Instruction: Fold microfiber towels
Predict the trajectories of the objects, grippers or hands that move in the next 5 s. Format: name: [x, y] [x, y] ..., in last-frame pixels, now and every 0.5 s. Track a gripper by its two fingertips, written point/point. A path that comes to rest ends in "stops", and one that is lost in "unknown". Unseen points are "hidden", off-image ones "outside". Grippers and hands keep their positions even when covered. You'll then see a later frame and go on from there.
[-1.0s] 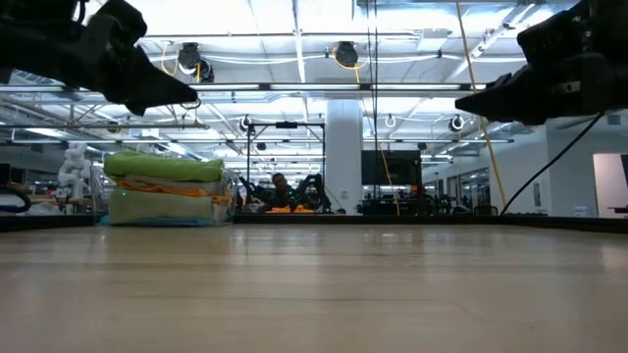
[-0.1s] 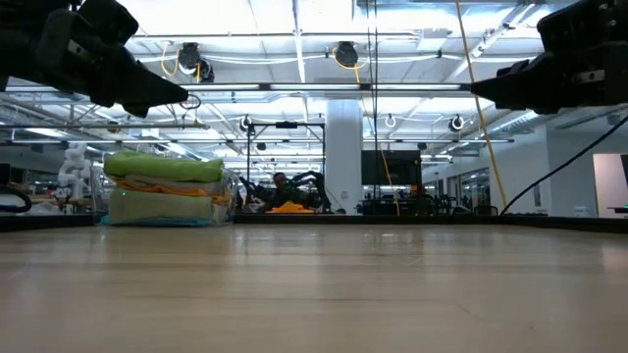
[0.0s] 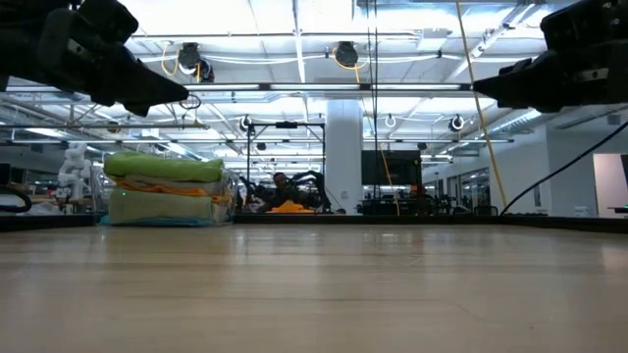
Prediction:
robot's left gripper: [188, 94]/[186, 92] [171, 74]/[170, 73] [159, 72]/[159, 72] [141, 64]/[141, 64] [133, 75]/[132, 75] [130, 69]/[130, 69] [129, 69]/[128, 69] [139, 79]/[139, 79] [141, 80]/[140, 80] [146, 83]/[142, 81] [146, 83]/[142, 80]
robot's right gripper: [479, 105]/[479, 105] [493, 94]/[493, 94] [501, 95]/[501, 95] stops

